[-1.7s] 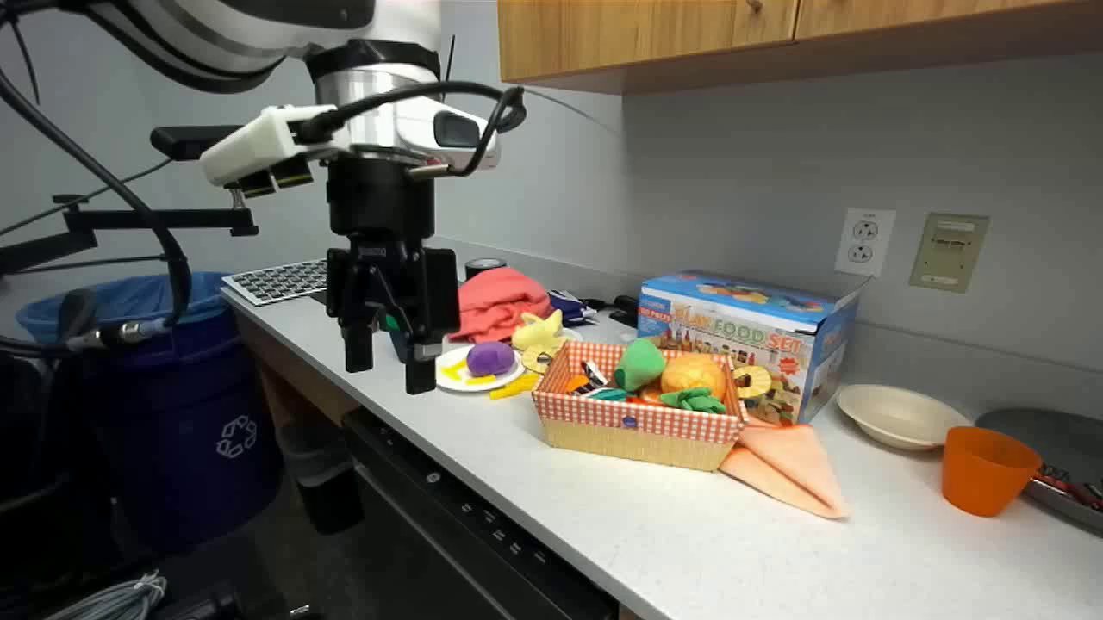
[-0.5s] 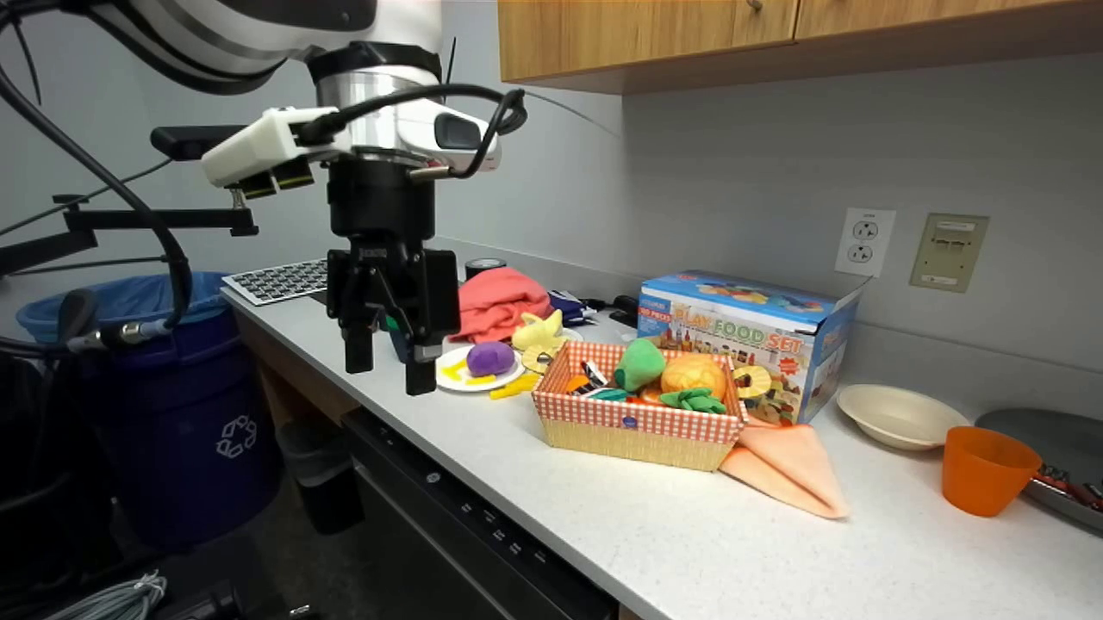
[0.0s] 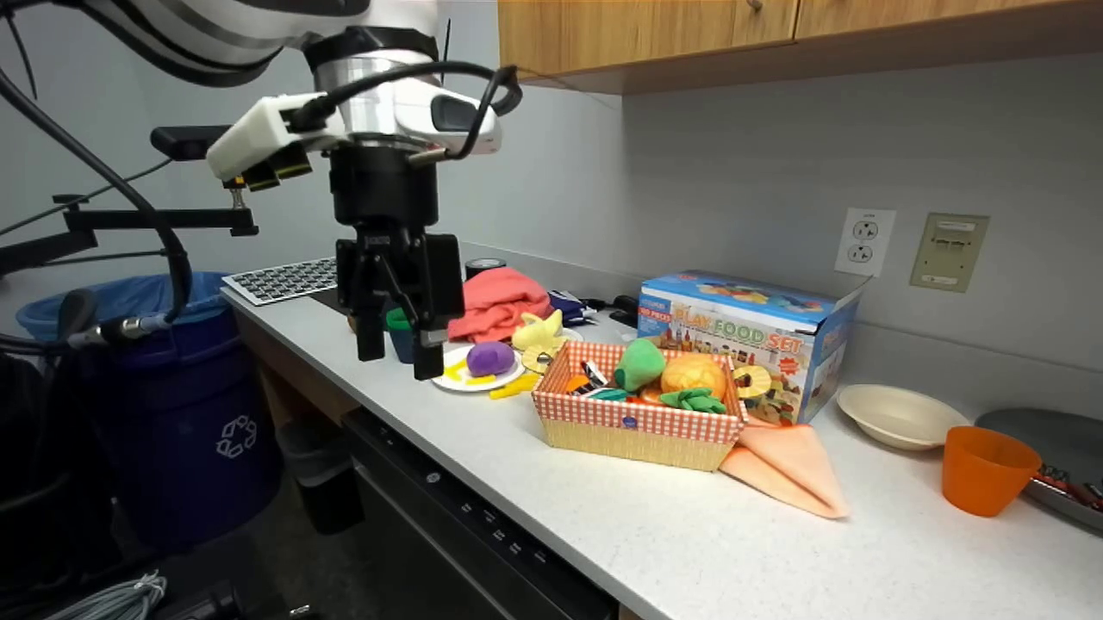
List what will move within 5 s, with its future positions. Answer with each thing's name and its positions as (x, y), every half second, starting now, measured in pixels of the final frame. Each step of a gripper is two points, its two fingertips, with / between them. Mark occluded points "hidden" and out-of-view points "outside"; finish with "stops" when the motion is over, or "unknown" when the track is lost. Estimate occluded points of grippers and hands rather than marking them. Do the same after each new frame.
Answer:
gripper: (429, 376)/(376, 360) (444, 268)/(399, 277) (447, 247)/(403, 260) (483, 196)/(436, 224) (590, 49)/(528, 111) (667, 22)/(599, 83) (667, 19)/(599, 80) (674, 23)/(604, 82) (678, 29)/(607, 86) stops

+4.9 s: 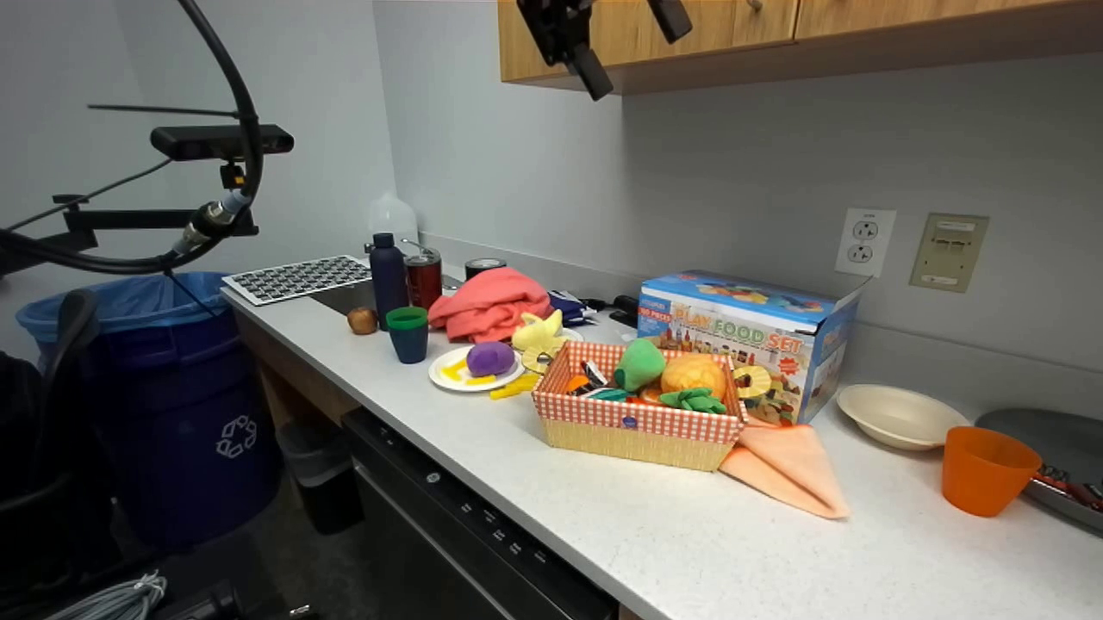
gripper: (682, 34)/(609, 90) outside/(657, 3) outside outside outside outside outside outside outside outside outside

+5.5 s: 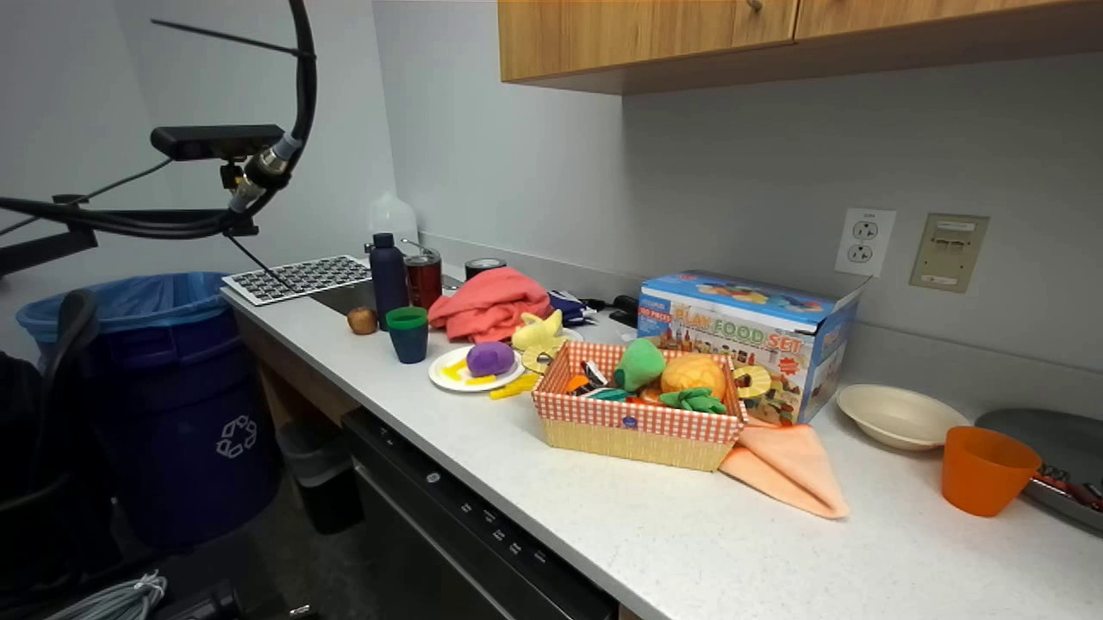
gripper: outside outside outside outside outside outside/(754, 20) (821, 167)/(741, 184) (863, 38)/(772, 79) outside outside outside

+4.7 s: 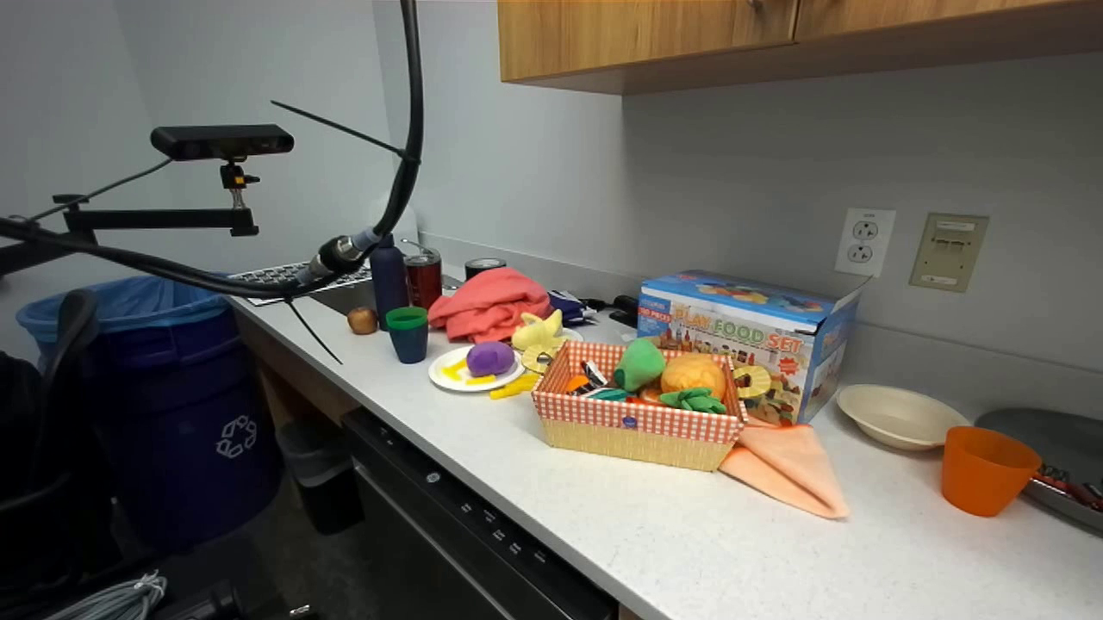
wooden cabinet door: (913, 12) (909, 11) (905, 10) (881, 7) (826, 2) hidden hidden hidden hidden hidden hidden

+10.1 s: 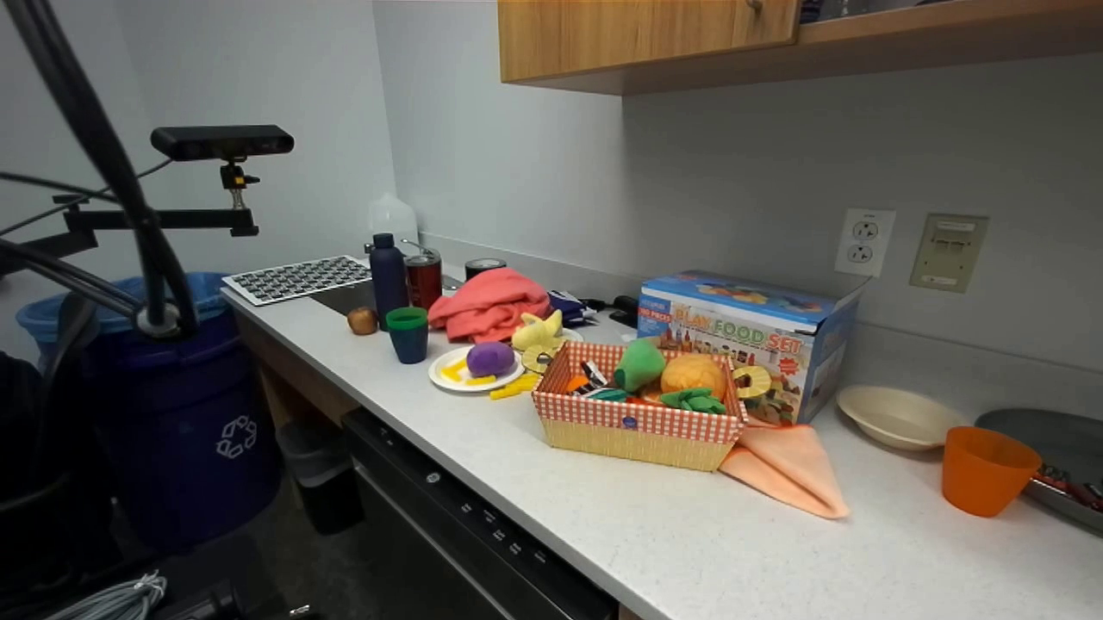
gripper: outside outside outside outside outside outside outside outside/(681, 10) outside (759, 36)/(652, 78) (731, 198)/(648, 210)

